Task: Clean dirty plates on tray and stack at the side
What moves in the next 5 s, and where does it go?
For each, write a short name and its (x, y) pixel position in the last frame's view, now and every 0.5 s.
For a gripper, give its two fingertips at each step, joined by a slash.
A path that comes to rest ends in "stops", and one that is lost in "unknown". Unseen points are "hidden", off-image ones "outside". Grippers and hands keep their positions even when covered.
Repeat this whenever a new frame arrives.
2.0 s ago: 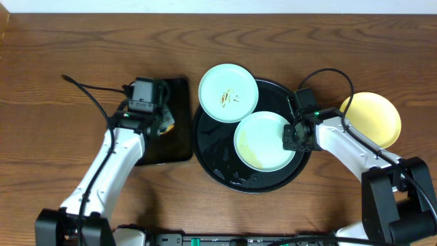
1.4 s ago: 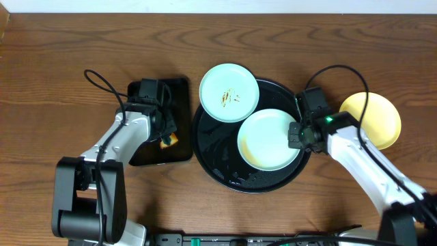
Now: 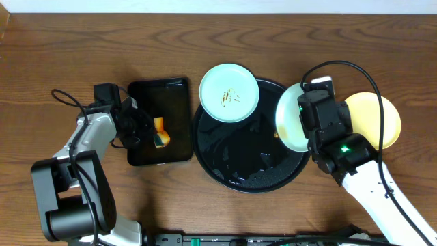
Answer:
pale green plate with yellow smear: (298, 117) (300, 117) (302, 116) (302, 117) (302, 119) (301, 127) (298, 137) stops
robot's right gripper: (328, 105)/(328, 105) (332, 103)/(332, 103) (332, 103)/(332, 103) (332, 104)/(332, 104) (333, 108)/(333, 108) (349, 105)/(349, 105) (331, 121)/(338, 123) (323, 137)/(331, 140) (321, 143)/(322, 143) (320, 137)/(320, 137) (326, 132)/(335, 134)

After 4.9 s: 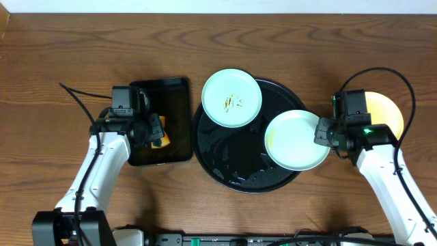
pale green plate with yellow smear: (297, 140) (297, 140) (296, 140) (296, 140) (295, 139) (290, 141) (290, 128) (292, 116) (294, 110) (297, 108) (322, 107)
robot's right gripper: (325, 132)/(333, 133) (320, 144)/(323, 145) (317, 148)/(317, 148) (320, 135)/(330, 138) (320, 148)/(328, 151) (318, 150)/(318, 150) (321, 133)/(321, 133) (326, 111)/(326, 111) (316, 103)/(316, 103) (322, 101)/(322, 101) (352, 108)/(352, 108)

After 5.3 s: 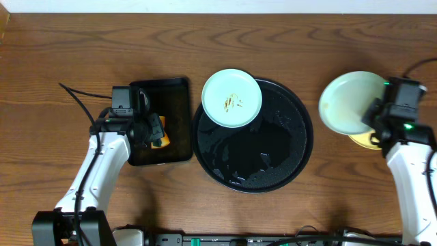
pale green plate with yellow smear: (354, 103) (365, 113) (369, 118) stops
pale green plate with brown sauce stains: (231, 98) (231, 98) (231, 98) (231, 98) (231, 98) (231, 98) (231, 98) (233, 102) (236, 110) (238, 118) (246, 129)
robot's right gripper: (390, 115)/(390, 115) (407, 124)/(407, 124) (387, 111)/(403, 123) (321, 105)/(338, 111) (287, 96)/(306, 95) (274, 85)/(293, 82) (265, 69)/(283, 67) (256, 96)/(268, 96) (262, 106)/(263, 106) (268, 120)/(268, 120) (276, 132)/(276, 132)

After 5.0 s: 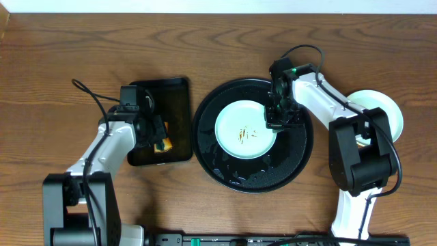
orange and green sponge: (163, 137) (167, 131) (170, 122) (174, 117) (169, 111) (169, 111) (169, 111) (167, 113) (191, 112) (226, 106) (251, 125)
robot's left gripper: (163, 125)/(164, 125) (168, 117)/(169, 117) (171, 110)/(172, 109) (173, 105)/(174, 105) (167, 101)/(167, 101) (167, 101)/(168, 101) (167, 101)/(168, 101) (157, 103)/(158, 103) (196, 104)/(197, 104) (237, 100)/(238, 100) (261, 118)/(262, 118)

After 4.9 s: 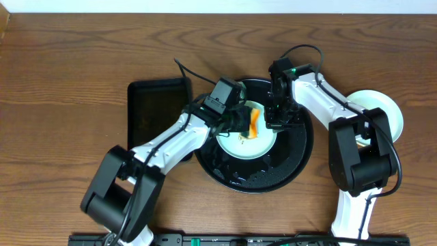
orange and green sponge: (250, 123) (257, 132) (254, 134) (229, 129) (198, 120) (164, 120) (181, 117) (174, 120) (168, 124) (168, 124) (178, 125)
robot's left gripper: (258, 116)/(260, 116) (267, 125)/(268, 125) (263, 128)/(264, 128) (234, 120)/(235, 120) (198, 107)/(199, 107) (166, 105)/(167, 104) (181, 104)/(182, 104) (177, 114)/(177, 113) (148, 111)/(149, 111) (163, 112)/(164, 111) (190, 117)/(191, 116)

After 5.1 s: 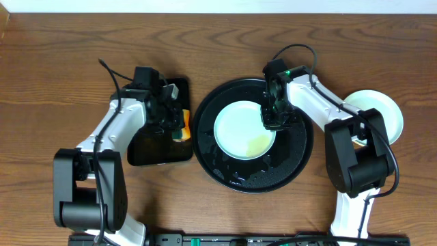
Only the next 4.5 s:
pale green plate with brown sauce stains: (244, 130) (244, 130) (244, 130) (247, 128) (257, 119) (271, 110) (288, 100) (286, 100) (285, 95) hidden
orange and green sponge: (181, 125) (173, 126) (171, 126) (170, 126) (171, 125) (175, 125) (181, 124) stops
robot's left gripper: (187, 116)/(189, 116) (176, 114)/(191, 112) (170, 105)/(188, 103) (148, 111)/(168, 107) (151, 121)/(163, 117) (168, 120)/(178, 115) (174, 115)/(185, 110) (172, 114)/(185, 108) (171, 115)/(186, 110) (172, 118)/(187, 113)
robot's right gripper: (272, 130)/(275, 130) (272, 130)/(275, 129) (272, 129)/(274, 129) (273, 129)/(273, 129) (280, 113)/(280, 113) (305, 98)/(305, 98) (316, 90)/(316, 90) (314, 89)/(314, 89) (310, 82)/(310, 82) (303, 82)/(303, 82)

